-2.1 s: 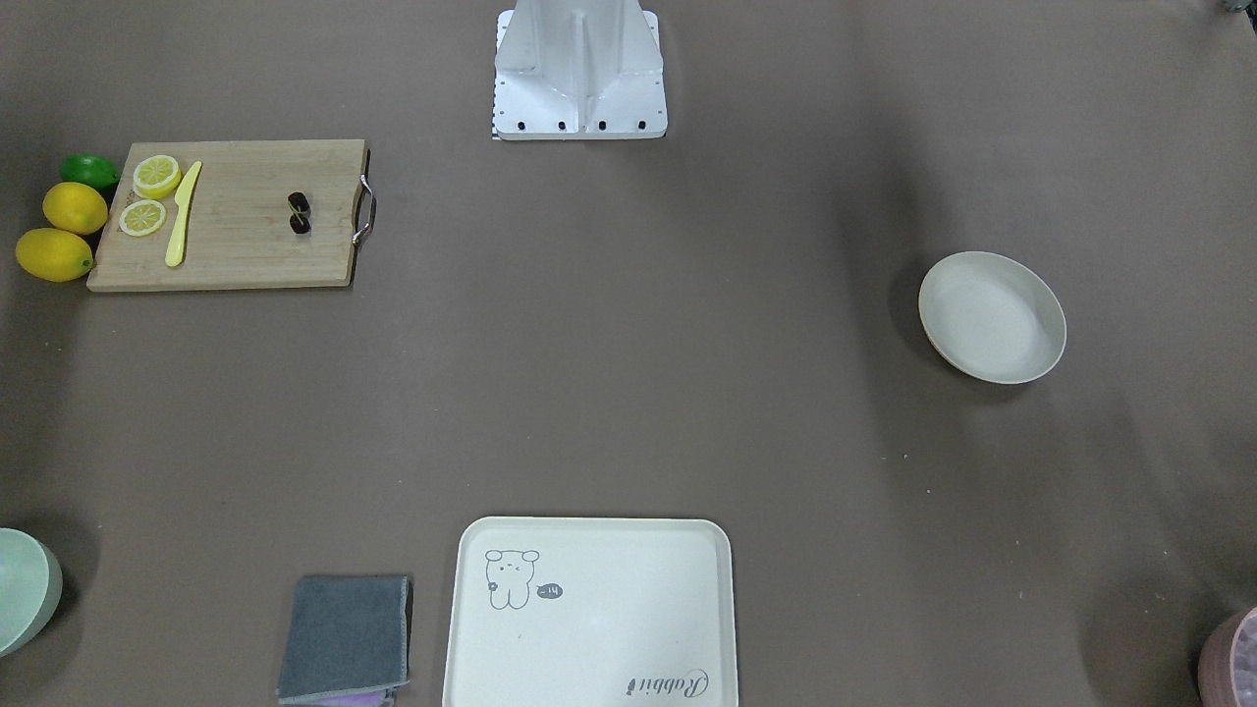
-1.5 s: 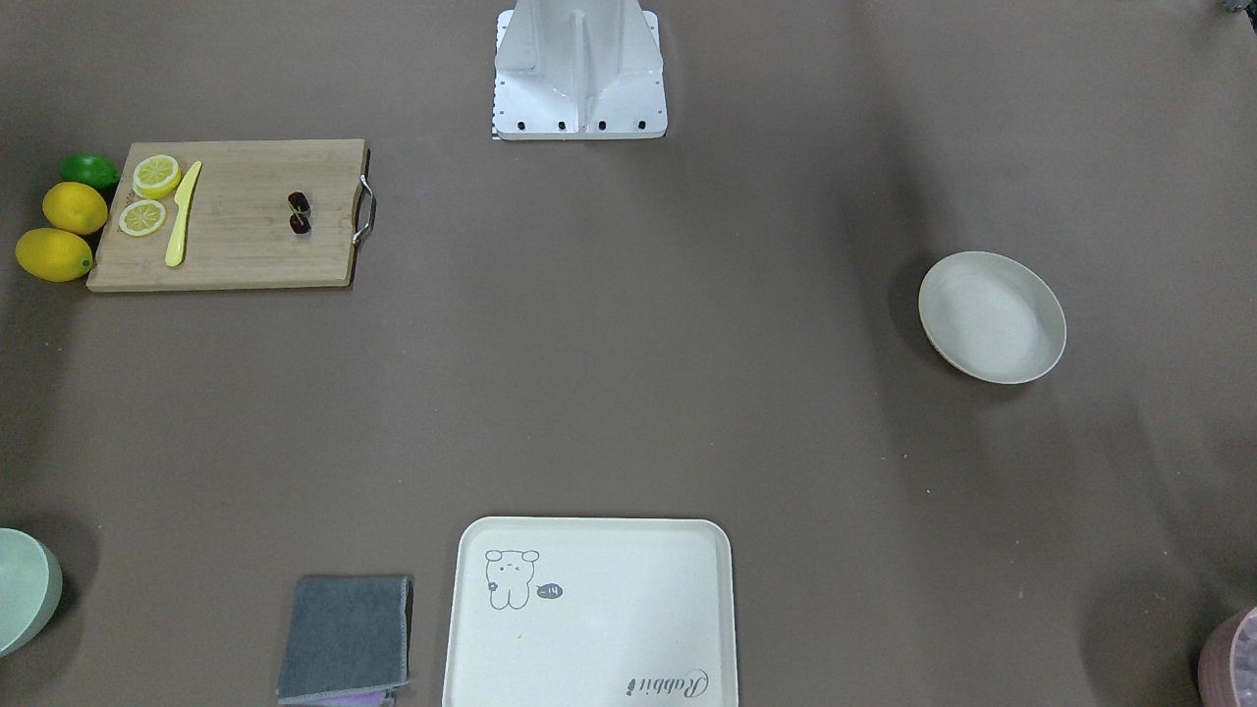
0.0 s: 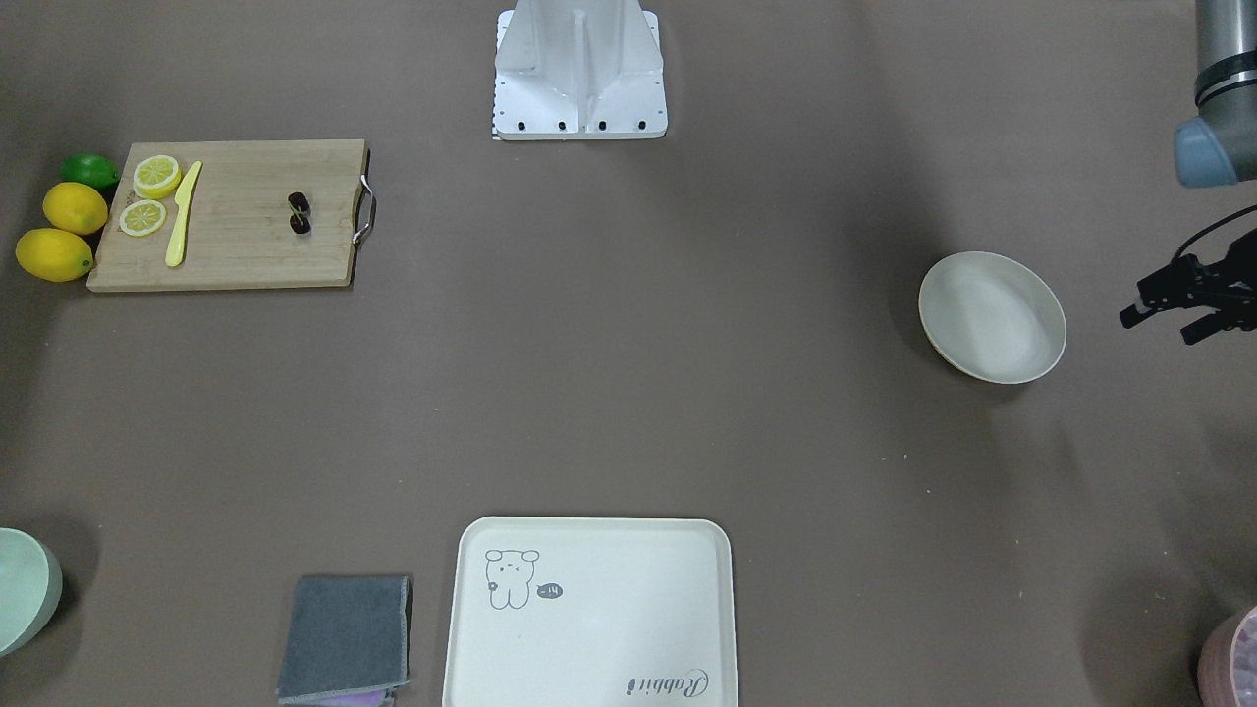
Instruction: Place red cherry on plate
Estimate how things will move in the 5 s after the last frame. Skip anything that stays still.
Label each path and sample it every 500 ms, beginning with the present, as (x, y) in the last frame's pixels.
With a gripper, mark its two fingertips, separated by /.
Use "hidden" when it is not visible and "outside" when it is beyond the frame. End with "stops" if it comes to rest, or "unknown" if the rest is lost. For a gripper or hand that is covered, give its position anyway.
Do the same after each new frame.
round cream plate: (992, 316) (992, 316) (992, 316) (992, 316) (990, 316) (983, 315) (976, 313) (974, 299) (919, 292) (784, 295) (666, 285)
robot's left gripper: (1185, 338)/(1126, 323) (1104, 352)/(1050, 336) (1093, 344)/(1043, 327) (1091, 335)/(1044, 317) (1085, 334)/(1043, 318) (1050, 336)/(1020, 325) (1029, 330)/(1023, 328) (1031, 314)/(1027, 313) (1021, 295)/(1017, 294) (872, 298)/(867, 298) (720, 284)/(715, 283)

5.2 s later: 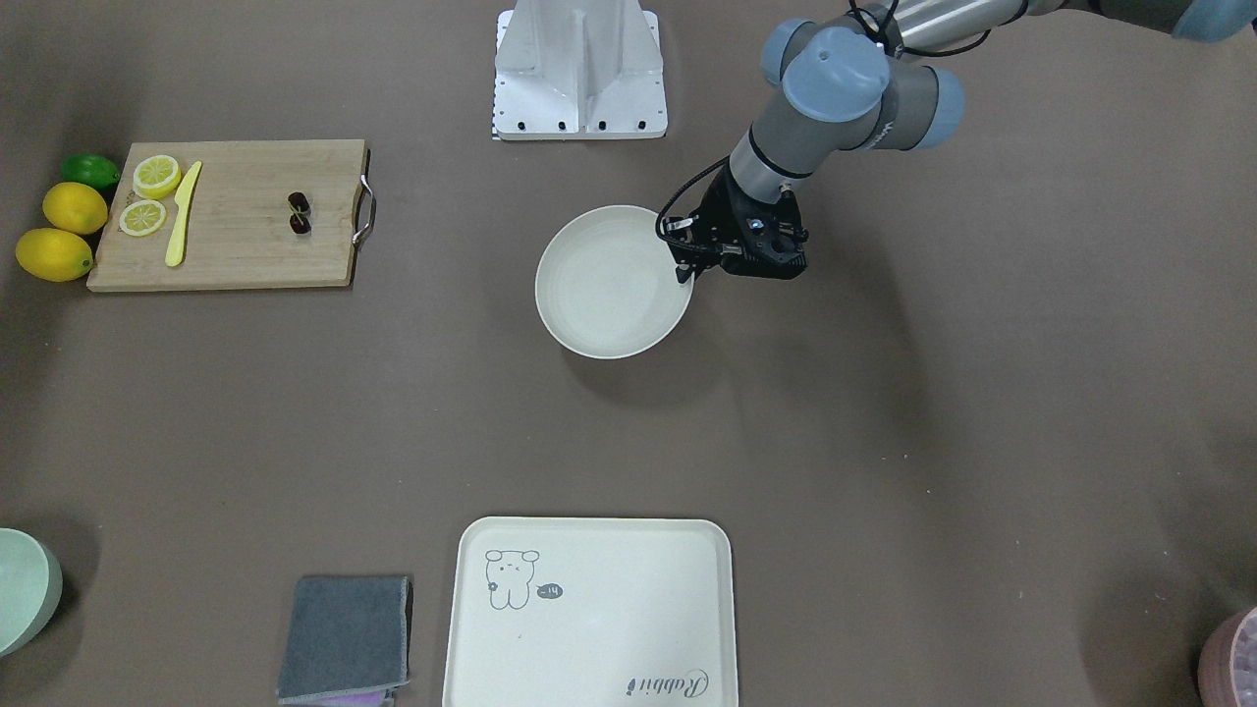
round cream plate: (615, 281) (608, 295) (601, 309) (595, 320) stops
robot's left gripper: (685, 280)/(681, 280) (664, 288)/(660, 287) (666, 310)/(662, 310) (669, 320)/(658, 318) (720, 311)/(668, 305) (908, 289)/(848, 275) (1154, 272)/(1093, 250) (1232, 262)/(1170, 238) stops
robot's right gripper: outside outside outside outside outside outside outside outside (225, 178)/(138, 175) (307, 204)/(231, 197) (315, 237)/(248, 231)

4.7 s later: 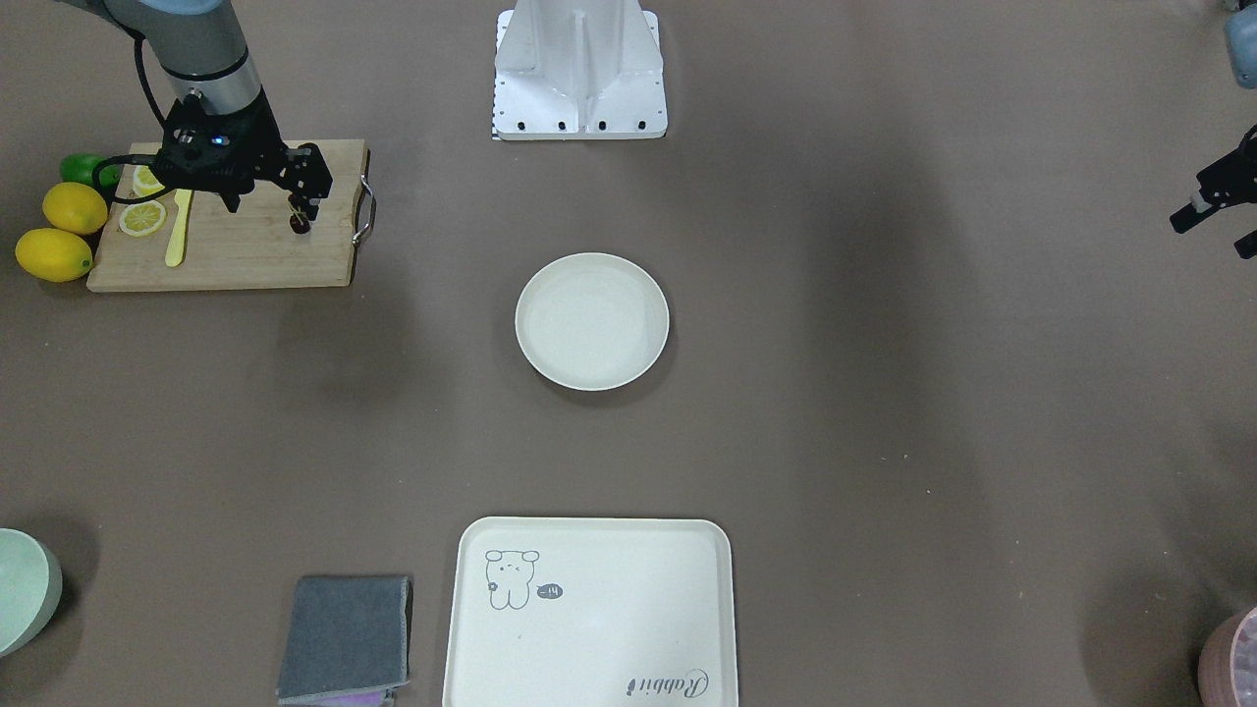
pair of dark red cherries: (299, 212) (299, 212) (295, 211) (288, 210) (282, 209) (273, 201) (270, 190) (376, 228) (483, 266) (589, 304) (590, 307)
robot's right gripper: (312, 217)/(239, 210) (318, 237)/(252, 232) (323, 233)/(271, 228) (302, 225)/(283, 224) (293, 223)/(285, 223) (241, 209)/(232, 209) (259, 206)/(250, 205) (397, 268)/(387, 267) (541, 292)/(532, 291) (593, 318)/(585, 318) (591, 320)/(584, 320)

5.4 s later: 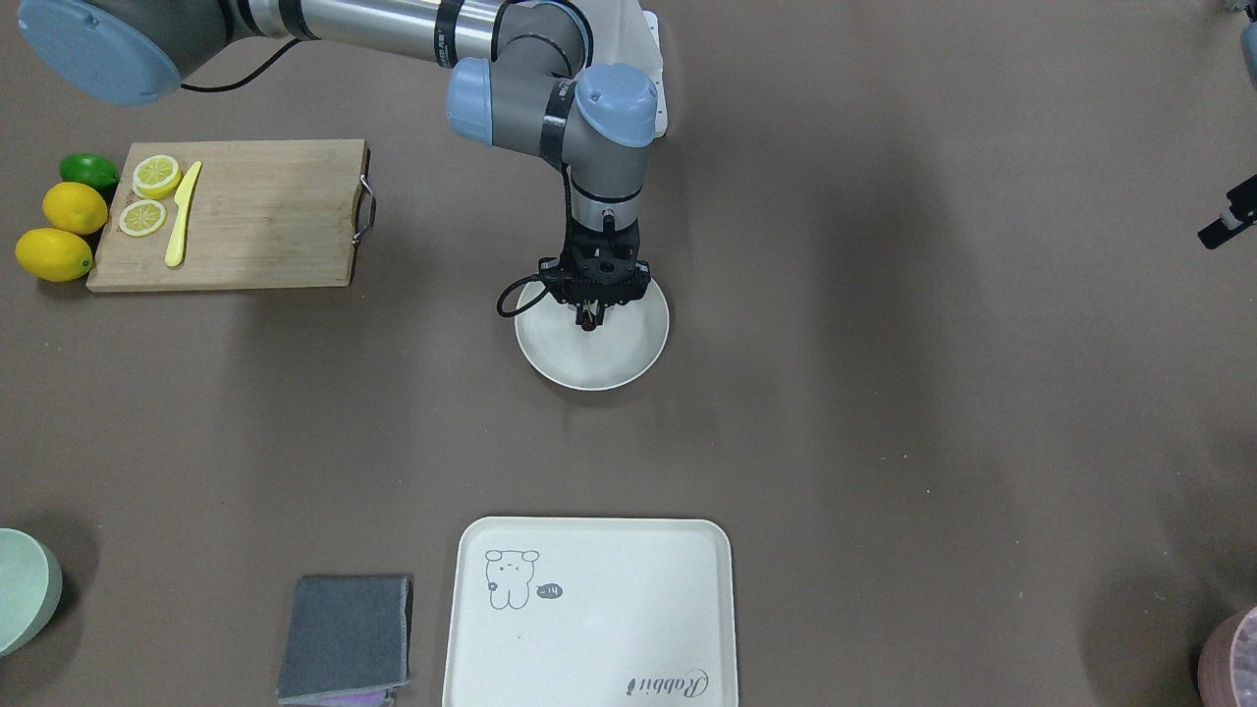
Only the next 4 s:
robot's left gripper: (1255, 260)/(1200, 247) outside/(1205, 251) outside/(1219, 264) outside/(1230, 275) outside/(1246, 282) outside/(1244, 280) outside/(1232, 241) outside/(1245, 225) outside
robot's right gripper: (595, 325)/(582, 324) (620, 312)/(550, 312) (426, 286)/(334, 295) (120, 337)/(8, 359) outside outside outside outside outside

